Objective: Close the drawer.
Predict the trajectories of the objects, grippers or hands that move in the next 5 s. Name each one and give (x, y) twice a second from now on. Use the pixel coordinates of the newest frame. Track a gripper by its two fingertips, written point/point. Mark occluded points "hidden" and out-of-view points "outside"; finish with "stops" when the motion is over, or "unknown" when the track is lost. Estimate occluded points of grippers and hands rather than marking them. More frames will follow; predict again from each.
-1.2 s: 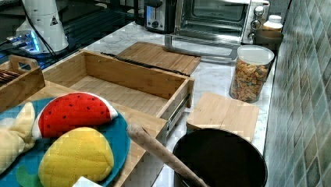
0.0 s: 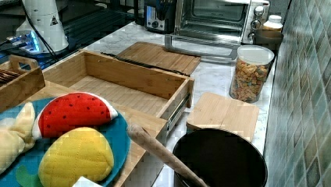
wooden drawer with black handle: (122, 87) (122, 87) (122, 87) (122, 87) (121, 88) (119, 90) (116, 92) (90, 118) (74, 133) stops
black robot gripper: (160, 23)/(162, 24) (156, 33)/(158, 34) (152, 43)/(154, 44) (149, 55)/(152, 55) (147, 63)/(150, 64) (142, 67)/(145, 68) (137, 71)/(140, 71) (112, 91)/(116, 92) (97, 103)/(101, 104) stops

